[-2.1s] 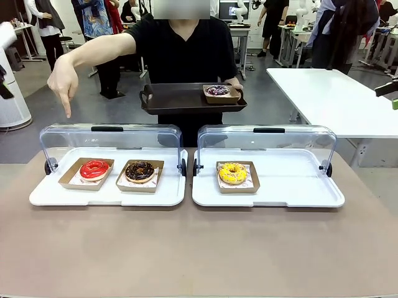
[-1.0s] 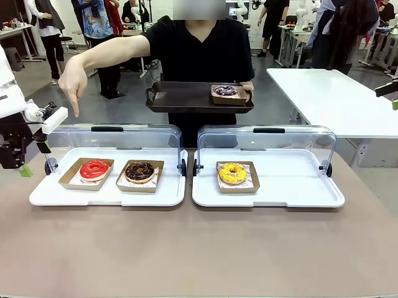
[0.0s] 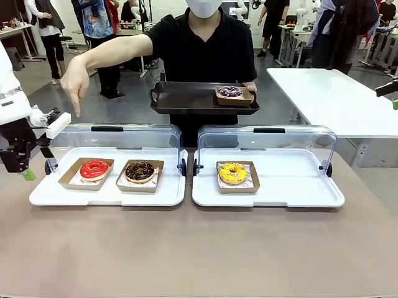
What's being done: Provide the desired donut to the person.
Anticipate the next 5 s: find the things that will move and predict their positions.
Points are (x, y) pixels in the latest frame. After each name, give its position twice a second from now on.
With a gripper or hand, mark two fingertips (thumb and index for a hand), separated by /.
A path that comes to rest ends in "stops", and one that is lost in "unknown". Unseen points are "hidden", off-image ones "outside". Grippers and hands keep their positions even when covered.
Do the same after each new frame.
red glazed donut in paper box: (87, 173) (87, 173) (87, 173) (87, 173) (87, 174) (86, 175) (85, 176) (75, 154) (65, 132) (58, 114) (62, 114)
dark serving tray with handles: (205, 99) (203, 98) (203, 99) (203, 99) (203, 99) (203, 99) (203, 99) (201, 100) (200, 100) (198, 100) (194, 104)
hand on the left: (81, 98)/(78, 117) (79, 98)/(76, 117) (79, 99)/(77, 118) (80, 99)/(78, 118) (82, 98)/(79, 116) (84, 96)/(81, 111) (87, 94)/(83, 107) (111, 93)/(106, 105) (135, 92)/(129, 103) (153, 90)/(147, 101) (148, 93)/(139, 105)
robot's left gripper: (31, 180)/(50, 159) (48, 186)/(64, 167) (58, 194)/(72, 175) (61, 198)/(75, 181) (64, 197)/(73, 185) (68, 191)/(70, 188) (68, 189)/(68, 189) (41, 178)/(41, 178) (21, 144)/(21, 144) (31, 116)/(32, 116) (36, 116)/(36, 116)

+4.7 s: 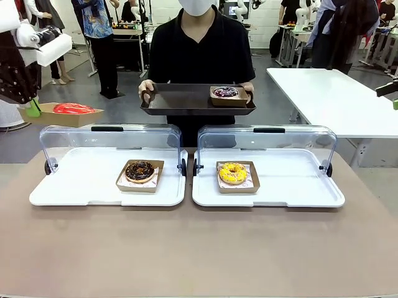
red glazed donut in paper box: (62, 114) (62, 114) (62, 114) (64, 112) (92, 101) (137, 83) (142, 91) (146, 100) (151, 108) (151, 110) (151, 112)
dark serving tray with handles: (198, 100) (192, 106) (188, 117) (187, 117) (187, 117) (187, 117) (186, 117) stops
purple and white donut in paper box: (228, 96) (228, 101) (226, 113) (225, 113) (225, 113) (225, 114) (224, 113) stops
hand on the left: (153, 89)/(146, 101) (144, 96)/(134, 107) (139, 103)/(129, 114) (138, 103)/(128, 114) stops
hand on the right: (244, 88)/(249, 98) (249, 92)/(252, 106) (251, 103)/(252, 116) (250, 103)/(251, 116) (250, 103)/(251, 116) (250, 103)/(251, 116) (249, 103)/(251, 115) stops
robot's left gripper: (36, 116)/(36, 116) (37, 116)/(37, 116) (37, 116)/(37, 116) (37, 116)/(37, 116) (62, 91)/(63, 91) (119, 84)/(119, 84) (133, 95)/(133, 95) (139, 109)/(139, 109) (134, 116)/(142, 103) stops

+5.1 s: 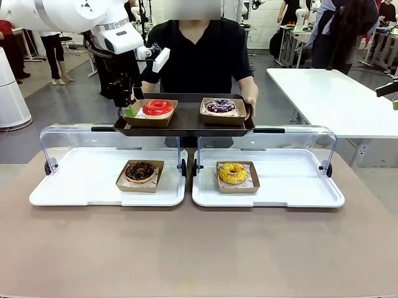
red glazed donut in paper box: (150, 112) (149, 111) (148, 111) (151, 108) (167, 99) (210, 94) (254, 88) (290, 87) (317, 91) (336, 98) (348, 107)
dark serving tray with handles: (184, 115) (183, 114) (182, 114) (184, 110) (197, 102) (230, 95) (263, 88) (290, 85) (309, 88) (326, 95) (339, 103)
purple and white donut in paper box: (223, 110) (221, 109) (219, 108) (221, 105) (230, 97) (253, 88) (275, 80) (293, 76) (304, 78) (315, 85) (326, 93)
hand on the left: (136, 101)/(126, 112) (133, 100)/(125, 111) (131, 100)/(123, 111) (133, 97)/(125, 108) (147, 92)/(140, 102) (191, 92)/(184, 100) (234, 92)/(228, 97) (273, 95)/(267, 98) (307, 100)/(298, 105) (329, 107)/(320, 113) (341, 115)/(334, 120)
hand on the right: (247, 101)/(249, 114) (245, 99)/(247, 112) (243, 98)/(245, 111) (243, 96)/(245, 108) (247, 89)/(249, 99) (264, 80)/(262, 88) (281, 71)/(275, 77) (292, 66)/(284, 72) (294, 69)/(287, 75) (302, 76)/(296, 82) (314, 86)/(307, 90)
robot's left gripper: (131, 117)/(141, 101) (125, 118)/(137, 102) (85, 118)/(104, 99) (22, 136)/(47, 109) (15, 142)/(40, 117) (14, 139)/(39, 114) (5, 118)/(28, 92) outside/(1, 82) outside outside outside

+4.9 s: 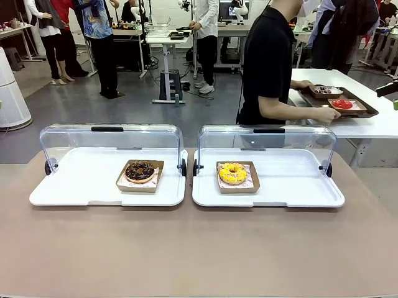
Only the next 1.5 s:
red glazed donut in paper box: (346, 106) (353, 111) stops
dark serving tray with handles: (338, 102) (344, 107) stops
purple and white donut in paper box: (325, 92) (331, 97) stops
hand on the left: (340, 114)/(333, 119) (348, 118)/(341, 124) stops
hand on the right: (312, 84)/(306, 89) (320, 90)/(312, 94) stops

